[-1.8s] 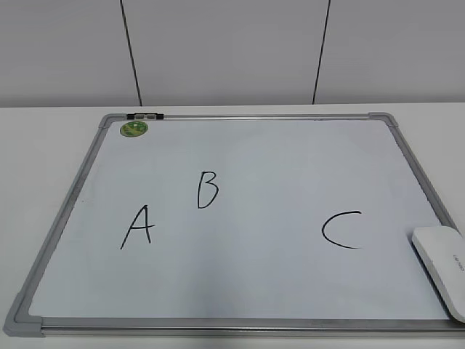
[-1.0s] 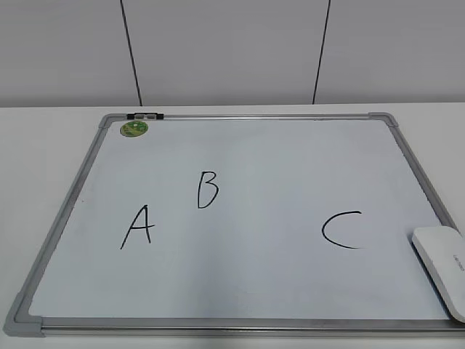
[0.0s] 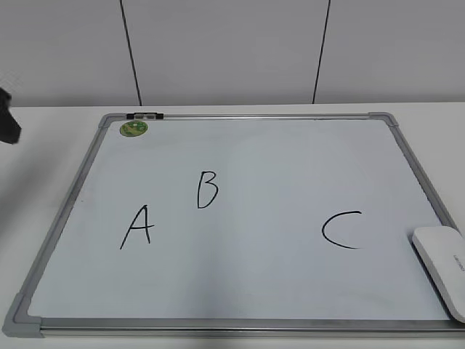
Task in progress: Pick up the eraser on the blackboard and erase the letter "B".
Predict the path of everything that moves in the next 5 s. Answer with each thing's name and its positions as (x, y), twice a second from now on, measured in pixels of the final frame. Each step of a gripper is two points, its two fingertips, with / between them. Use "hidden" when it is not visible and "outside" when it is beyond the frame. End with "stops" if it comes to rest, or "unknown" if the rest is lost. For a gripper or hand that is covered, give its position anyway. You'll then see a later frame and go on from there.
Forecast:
left gripper: (0, 144)/(15, 142) (27, 185)/(58, 185) (51, 192)/(73, 192) (54, 198)/(71, 196) (60, 199)/(72, 198) (66, 201)/(73, 199) stops

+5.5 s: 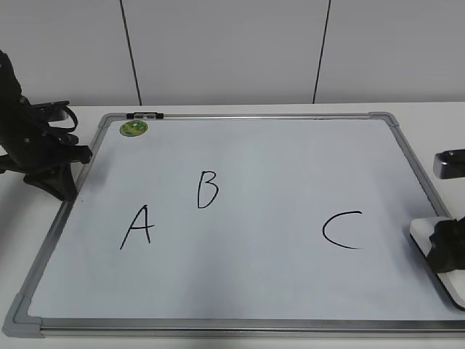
white eraser: (448, 261) (420, 178) (314, 151) (253, 164) (242, 171) (233, 175) (212, 186) (203, 191) (230, 172) (258, 152) (299, 129)
right gripper: (432, 270)/(464, 266) (397, 184)/(441, 175) (295, 159)/(335, 146) (238, 170)/(271, 157) (228, 178)/(259, 163) (219, 184)/(249, 168) (198, 196)/(229, 178) (187, 202)/(219, 183) (215, 182)/(247, 164) (243, 161)/(275, 145) (284, 136)/(317, 122)

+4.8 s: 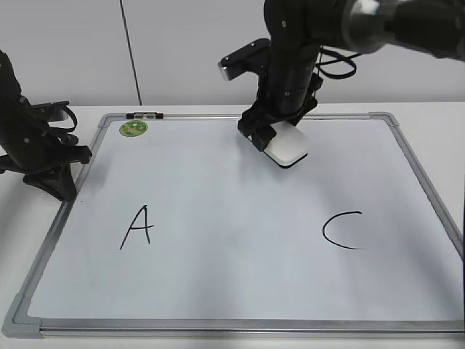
white eraser: (275, 140) (348, 122) (378, 146) (408, 170) (416, 187) stops
left gripper: (66, 201)/(73, 199) (66, 201)/(73, 199) (66, 201)/(73, 199) (66, 201)/(73, 199) (66, 201)/(73, 199) (61, 203)/(73, 201) (41, 162)/(62, 160) (23, 114)/(49, 112) outside outside outside
right gripper: (260, 149)/(291, 134) (330, 128)/(367, 114) (360, 151)/(399, 142) (389, 173)/(430, 170) (397, 190)/(441, 187) (398, 163)/(446, 162) (417, 118)/(456, 118) (437, 90)/(464, 90) outside outside outside

